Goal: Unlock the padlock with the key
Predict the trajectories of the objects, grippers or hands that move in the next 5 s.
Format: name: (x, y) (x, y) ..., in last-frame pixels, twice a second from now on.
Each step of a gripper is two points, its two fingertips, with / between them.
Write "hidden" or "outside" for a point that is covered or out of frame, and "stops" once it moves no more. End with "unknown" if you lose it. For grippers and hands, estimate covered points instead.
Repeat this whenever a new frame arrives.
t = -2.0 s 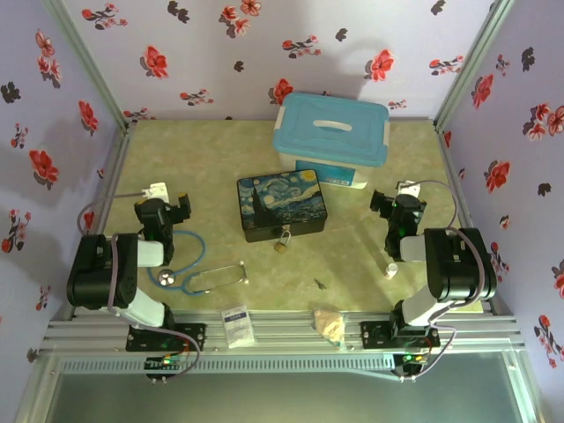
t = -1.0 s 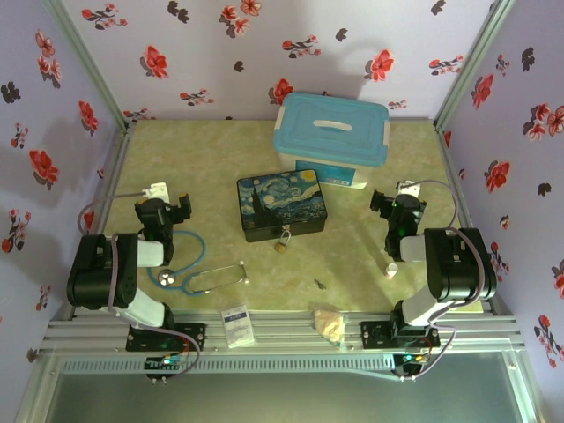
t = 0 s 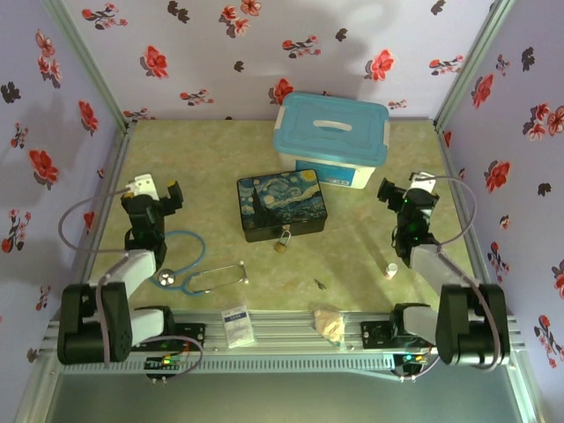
robot's left gripper: (137, 191)/(170, 183) (177, 196)/(201, 189) (236, 229)/(256, 230) (246, 244)/(265, 247) (249, 247)/(268, 251) (250, 247)/(269, 251) (249, 250)/(267, 252) (275, 260)/(289, 262) (295, 252)/(304, 252) (299, 252)/(299, 252) (294, 244)/(294, 244)
robot's right gripper: (392, 181)/(423, 190) (366, 203)/(392, 214) (321, 261)/(347, 258) (318, 281)/(334, 277) (317, 289)/(331, 283) (318, 287)/(323, 285) (318, 284)/(319, 284) (312, 268)/(312, 268) (301, 265)/(301, 265) (300, 264)/(300, 264) (295, 260)/(308, 258)

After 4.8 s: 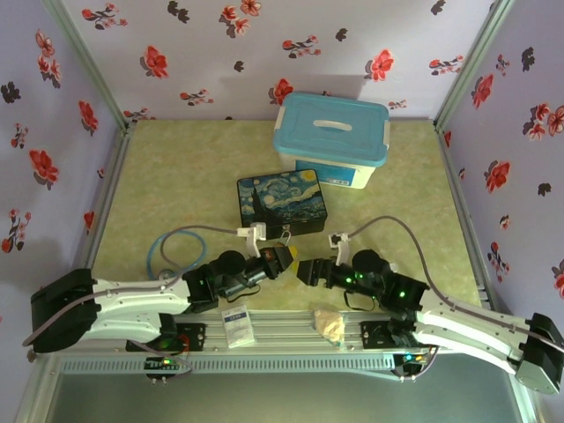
small metal key: hidden hidden (296, 244) (298, 244) (300, 244) (305, 245) (317, 248) (320, 250) (325, 253) (327, 252) (330, 252)
robot's left gripper: (296, 249)/(296, 249) (295, 241)/(295, 241) (298, 234)/(298, 234) (299, 232)/(299, 232) (301, 235)/(301, 235) (279, 236)/(291, 233) (269, 241)/(290, 245) (273, 242)/(295, 248) (279, 244)/(300, 250) (287, 249)/(302, 254) (286, 245)/(299, 247)
robot's right gripper: (295, 264)/(309, 262) (295, 253)/(301, 251) (297, 247)/(298, 246) (299, 249)/(299, 248) (301, 247)/(301, 247) (306, 246)/(306, 246) (321, 251)/(321, 251) (323, 253)/(323, 253) (326, 254)/(326, 254) (333, 255)/(333, 256) (333, 256)/(333, 256)

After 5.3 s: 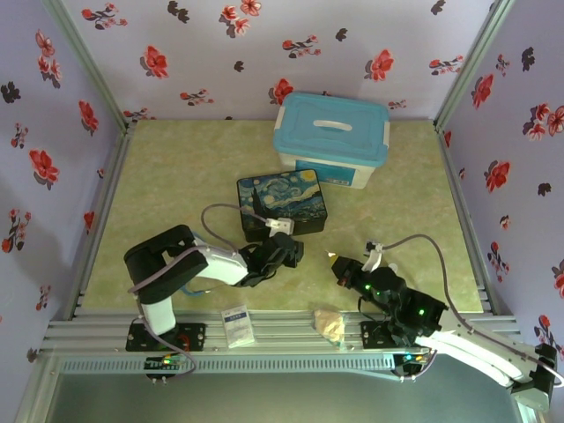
small metal key: (330, 254) (323, 260) (300, 252) (297, 258) (296, 255) (295, 250) (299, 249) (300, 252) (299, 251) stops
robot's right gripper: (333, 257)/(333, 257) (326, 264)/(326, 264) (307, 257)/(307, 257) (303, 261)/(303, 261) (302, 259)/(302, 259) (301, 254)/(301, 255) (305, 255)/(305, 255) (306, 257)/(306, 257) (304, 252)/(305, 252) stops

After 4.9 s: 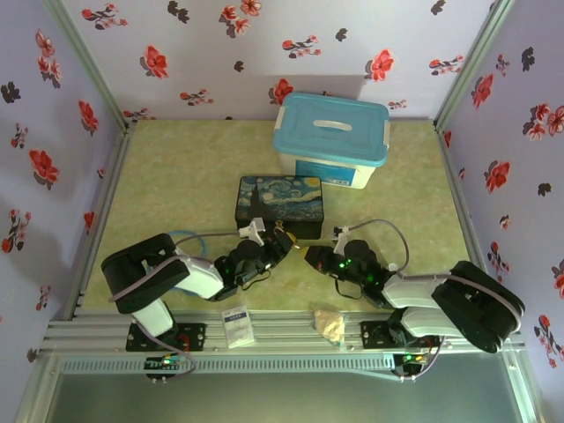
brass padlock: (287, 236) (285, 237) (285, 236) (283, 236) (282, 236) (284, 233) (286, 231) (291, 230) (292, 229) (295, 226) (295, 226)
small metal key: (298, 247) (297, 247) (295, 247) (294, 246) (294, 245) (297, 243) (300, 241) (306, 242) (306, 242) (309, 238) (311, 235)
robot's left gripper: (293, 238)/(294, 237) (291, 240)/(292, 238) (291, 239)/(292, 238) (291, 239)/(292, 238) (289, 239)/(290, 238) (290, 236)/(291, 234) (295, 232)/(296, 230) (300, 234)/(301, 233) (301, 233)/(301, 231) (304, 229)/(305, 227) (303, 227)/(304, 225)
robot's right gripper: (303, 251)/(304, 251) (304, 251)/(304, 251) (301, 251)/(301, 251) (301, 250)/(301, 250) (298, 250)/(298, 250) (298, 248)/(298, 248) (303, 243)/(303, 243) (309, 246)/(309, 246) (308, 245)/(308, 245) (312, 240)/(312, 240) (312, 237)/(312, 237)

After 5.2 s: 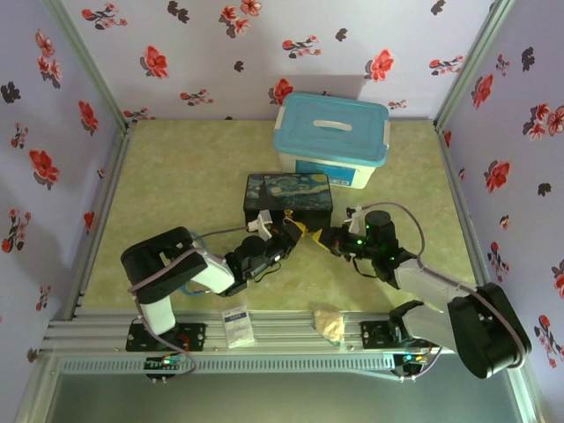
Starry Night tin box: (288, 202) (287, 200) (292, 206) (295, 208) (293, 211) stops
brass padlock: (295, 226) (294, 225) (301, 230) (304, 235) (300, 243) (295, 249) hidden hidden hidden hidden (289, 255)
small metal key: (311, 234) (308, 230) (314, 237) (321, 241) (326, 248) (322, 252) (320, 245) (317, 238) (315, 235) (312, 233) (307, 231)
robot's left gripper: (305, 229)/(305, 227) (302, 228)/(303, 226) (311, 235)/(311, 233) (310, 238)/(311, 237) (309, 247)/(310, 245) (297, 256)/(302, 251) (276, 252)/(289, 244) (308, 243)/(314, 243) (309, 238)/(315, 237) (310, 235)/(311, 235) (302, 231)/(302, 231)
robot's right gripper: (314, 237)/(314, 237) (308, 228)/(308, 228) (322, 239)/(322, 239) (327, 241)/(327, 241) (330, 247)/(330, 247) (328, 248)/(328, 248) (326, 246)/(326, 246) (323, 235)/(323, 235) (320, 232)/(320, 232) (316, 236)/(316, 236) (325, 227)/(334, 232)

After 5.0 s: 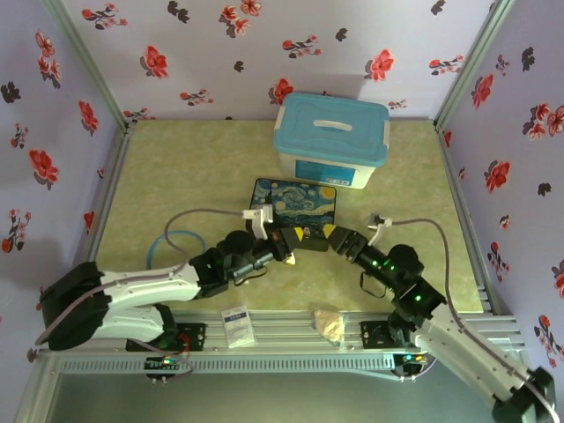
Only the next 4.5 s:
small metal key: (307, 231) (309, 244) (308, 249) (308, 248) (307, 248) (307, 249) (307, 249) (311, 248) (316, 247) (320, 246)
robot's left gripper: (302, 230)/(302, 230) (304, 245)/(304, 245) (307, 245)/(307, 245) (308, 245)/(308, 245) (308, 246)/(308, 246) (308, 246)/(308, 246) (293, 237)/(305, 239) (277, 251)/(294, 253) (281, 254)/(294, 255) (282, 257)/(293, 259)
robot's right gripper: (326, 227)/(334, 231) (316, 236)/(317, 237) (310, 249)/(309, 248) (309, 249)/(309, 249) (311, 250)/(311, 249) (312, 248)/(312, 248) (316, 249)/(316, 249) (326, 251)/(326, 251) stops

